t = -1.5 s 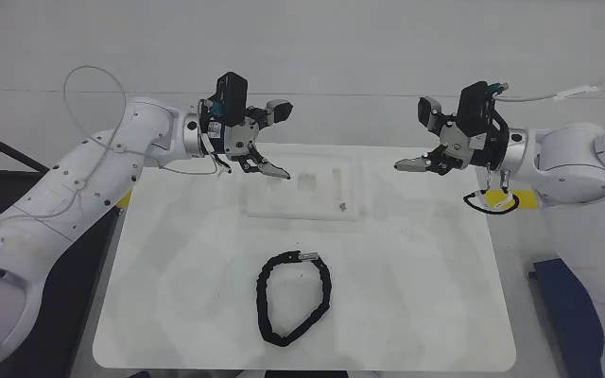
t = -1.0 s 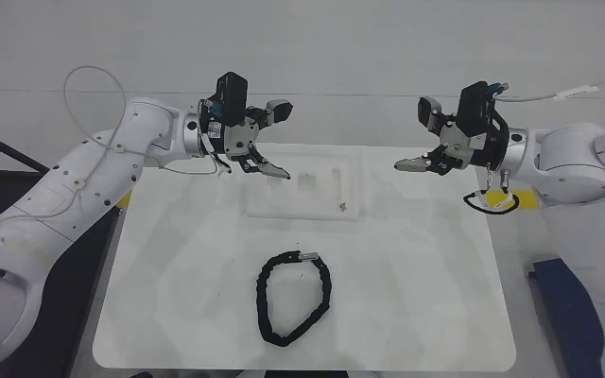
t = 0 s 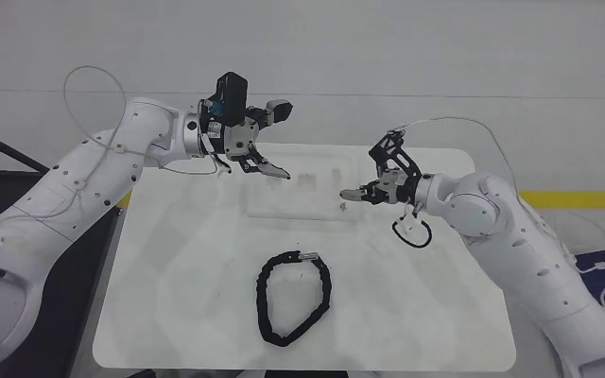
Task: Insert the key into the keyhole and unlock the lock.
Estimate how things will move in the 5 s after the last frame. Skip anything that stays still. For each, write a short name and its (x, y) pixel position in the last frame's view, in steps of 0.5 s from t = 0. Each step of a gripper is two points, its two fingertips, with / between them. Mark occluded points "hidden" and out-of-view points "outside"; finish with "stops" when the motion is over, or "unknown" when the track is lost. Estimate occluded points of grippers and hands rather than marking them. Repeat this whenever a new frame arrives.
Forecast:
robot's right gripper: (341, 197)/(372, 164) (323, 208)/(367, 192) (319, 205)/(363, 193) (318, 208)/(362, 198) (308, 217)/(354, 209) (319, 209)/(354, 206) (328, 208)/(350, 208) (333, 207)/(344, 208) (339, 206)/(340, 206) (344, 200)/(345, 200) (338, 201)/(338, 201)

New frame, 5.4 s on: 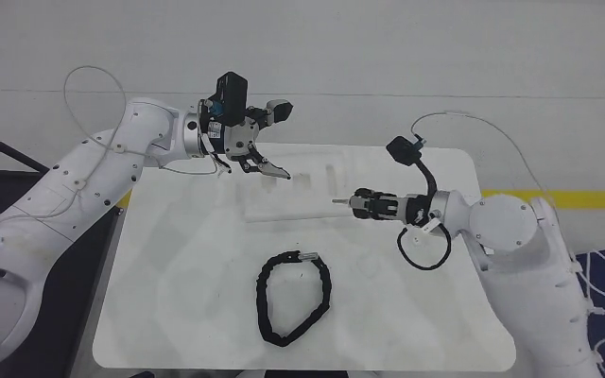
small silver key: (343, 201) (360, 190) (376, 180) stops
robot's left gripper: (291, 105)/(288, 178) (291, 105)/(288, 178) (291, 105)/(288, 178) (294, 126)/(292, 195) (304, 196)/(303, 259) (301, 229)/(302, 289) (304, 232)/(302, 289) (306, 234)/(303, 285) (306, 244)/(305, 271) (306, 254)/(305, 259) (311, 237)/(311, 243)
robot's right gripper: (349, 202)/(350, 202) (383, 184)/(384, 184) stops

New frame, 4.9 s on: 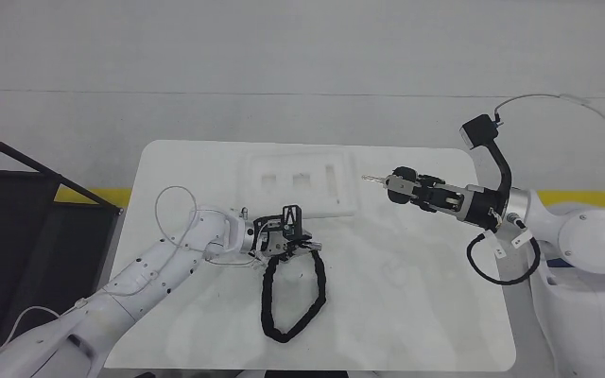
small silver key: (376, 180) (376, 180) (355, 225) (345, 250) (343, 254) (340, 256) (334, 259) (330, 259) (340, 246) (354, 234) (354, 227)
black chain lock: (294, 289) (300, 267) (311, 225) (317, 231) (321, 235) (326, 240) (333, 255) (335, 258) (325, 247) (327, 242) (327, 241)
robot's left gripper: (310, 241)/(310, 246) (317, 226)/(317, 232) (324, 201)/(324, 209) (331, 206)/(330, 215) (333, 212)/(332, 221) (340, 229)/(338, 238) (343, 239)/(341, 248) (344, 243)/(342, 251) (337, 229)/(335, 237) (339, 224)/(338, 232) (339, 222)/(338, 230)
robot's right gripper: (386, 182)/(386, 182) (386, 182)/(386, 182) (365, 221)/(365, 221) (352, 252)/(353, 251) (350, 255)/(351, 255) (348, 252)/(349, 252) (341, 259)/(341, 259) (336, 260)/(337, 260) (349, 245)/(349, 245) (361, 234)/(362, 233) (360, 224)/(361, 224)

